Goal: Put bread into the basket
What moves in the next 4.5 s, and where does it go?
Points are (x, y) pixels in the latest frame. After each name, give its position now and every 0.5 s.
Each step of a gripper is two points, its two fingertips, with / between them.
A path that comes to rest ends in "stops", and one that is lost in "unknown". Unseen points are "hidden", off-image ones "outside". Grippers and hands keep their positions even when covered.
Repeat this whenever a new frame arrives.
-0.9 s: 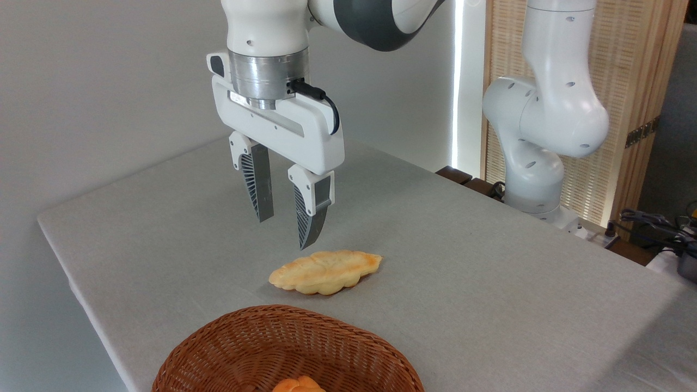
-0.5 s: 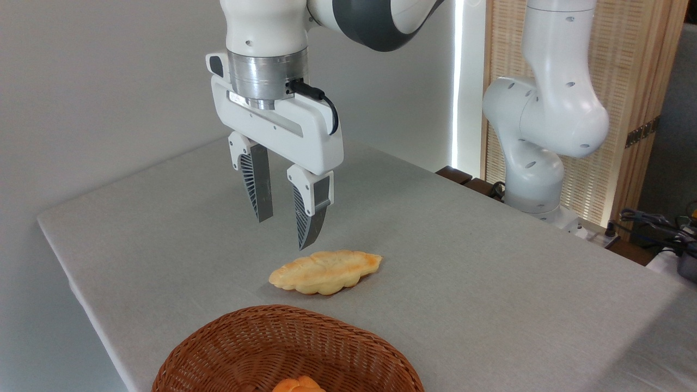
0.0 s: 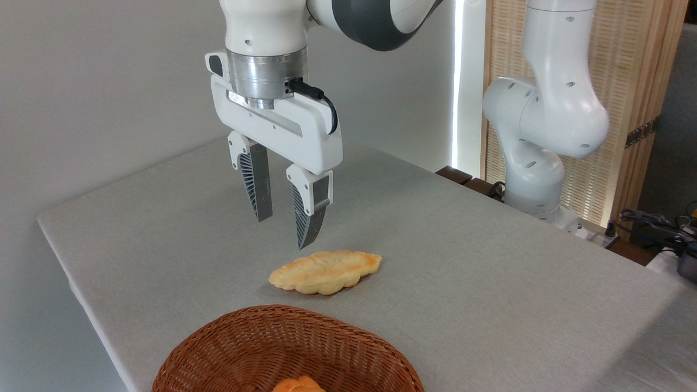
long golden bread: (326, 272) (326, 272) (325, 272) (322, 270) (309, 262) (295, 255) (284, 265) (275, 303) (267, 340) (261, 363)
robot gripper: (265, 220)/(306, 247) (288, 228)/(321, 254) (316, 250)/(337, 278) (325, 267)/(338, 286) (313, 259)/(323, 276) (300, 251)/(307, 265) (287, 246)/(296, 262) (274, 247)/(289, 269) (260, 248)/(282, 277) (252, 248)/(278, 281)

